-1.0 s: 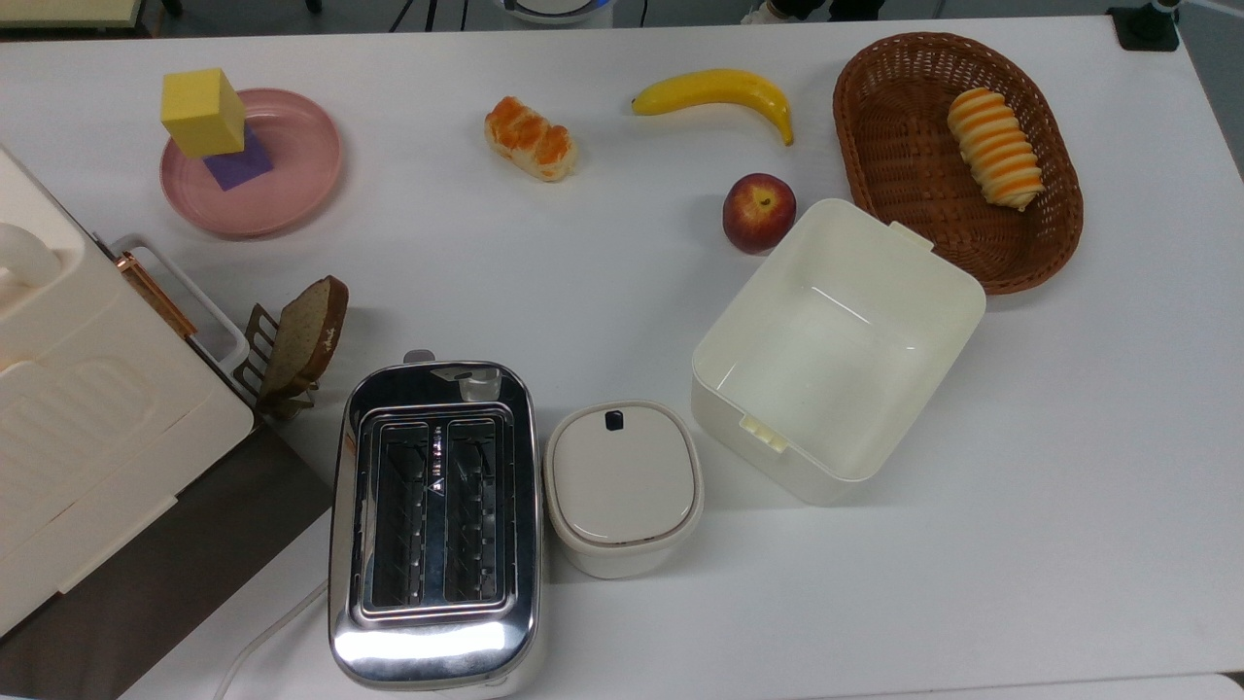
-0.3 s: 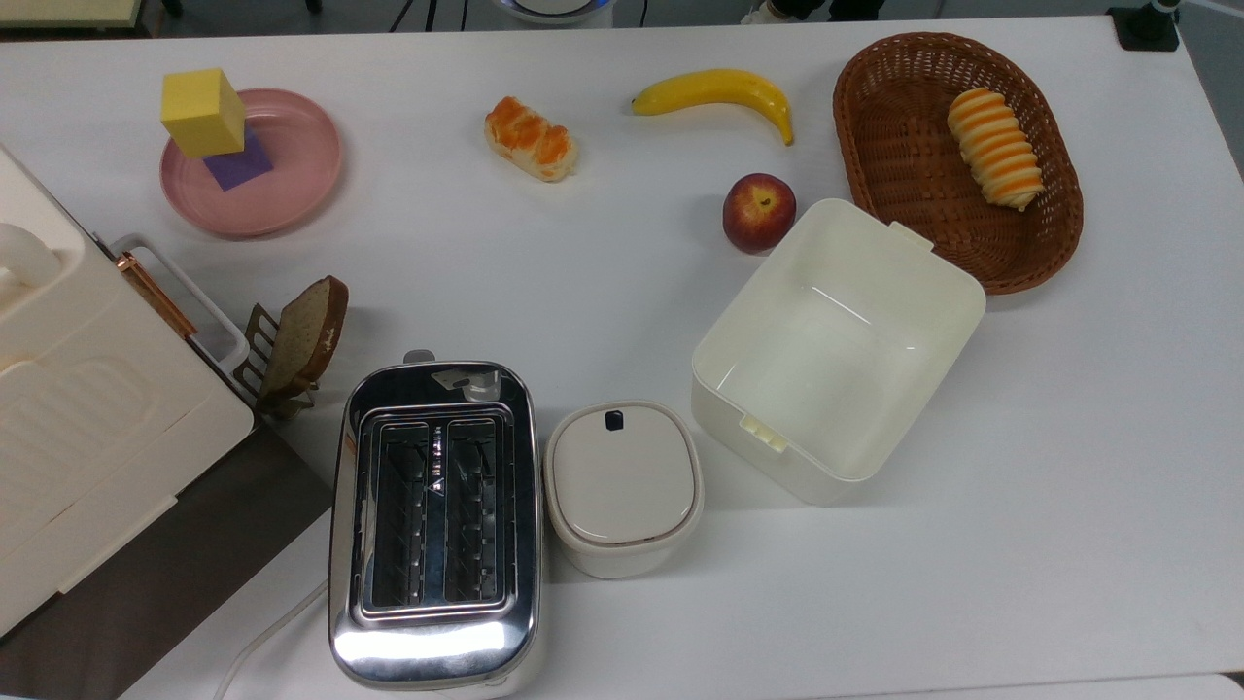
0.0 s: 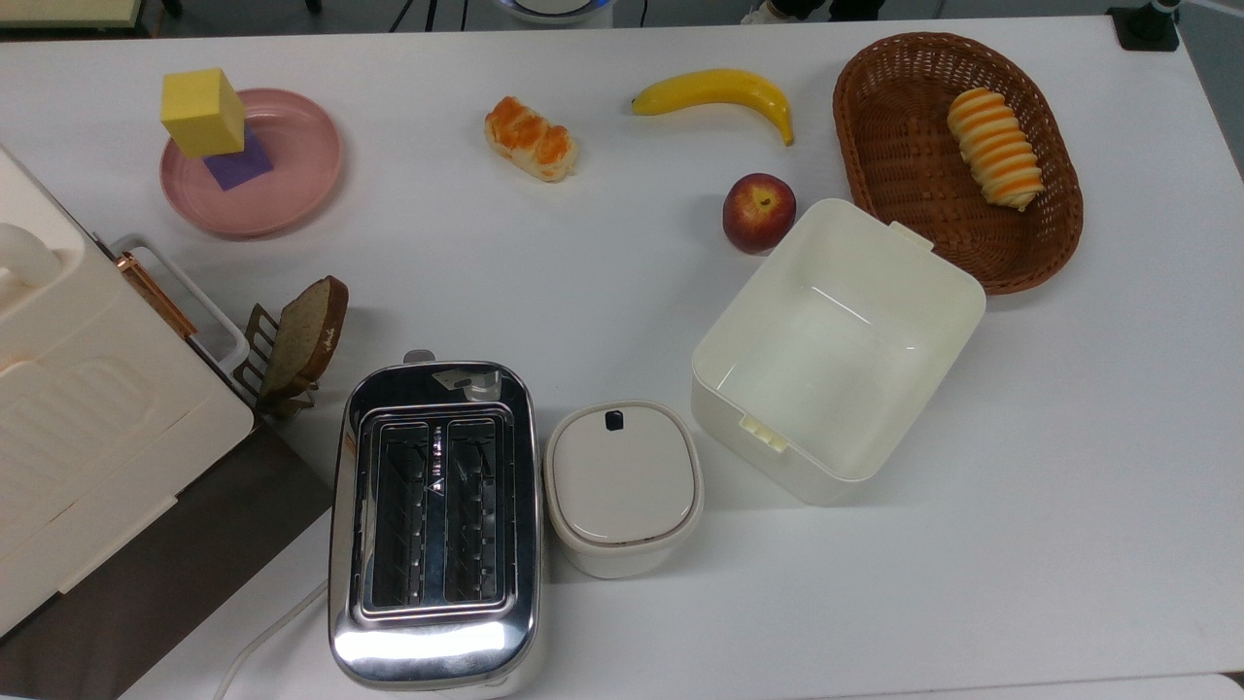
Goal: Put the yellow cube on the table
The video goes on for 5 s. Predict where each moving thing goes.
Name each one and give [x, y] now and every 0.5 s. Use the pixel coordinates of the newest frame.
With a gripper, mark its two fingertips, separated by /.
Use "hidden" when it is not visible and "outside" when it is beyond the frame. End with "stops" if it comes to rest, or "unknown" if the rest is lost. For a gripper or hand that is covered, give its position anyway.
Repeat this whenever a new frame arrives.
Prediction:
gripper: outside outside outside [400, 13]/[502, 28] [398, 15]/[501, 30] [325, 12]/[428, 29] outside/[293, 3] outside [125, 25]/[219, 33] [125, 64]/[214, 71] [158, 99]/[243, 101]

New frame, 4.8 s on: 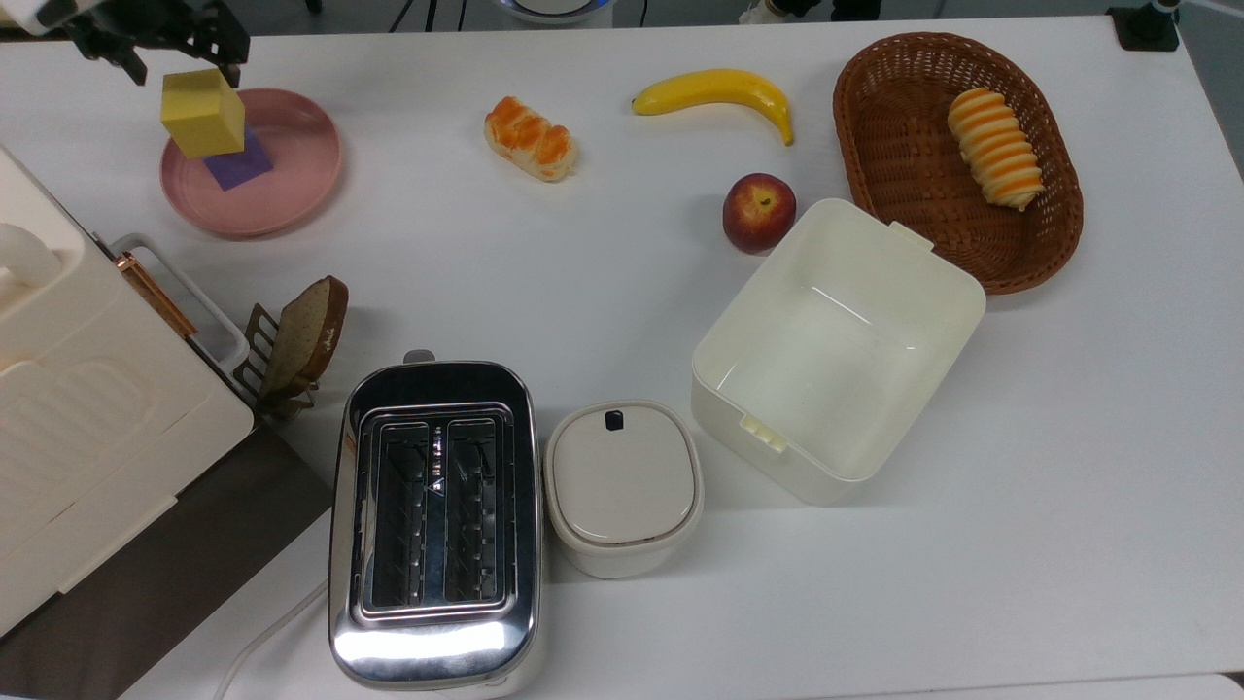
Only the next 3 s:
yellow cube: [202, 113] [202, 113] [323, 141] [458, 178] [586, 236] [574, 237] [573, 237]
gripper: [148, 81]/[234, 84] [165, 114]/[244, 115] [227, 118]/[280, 116] [457, 176]/[511, 180] [581, 208]/[656, 224] [573, 206]/[656, 225] [468, 78]/[566, 100]

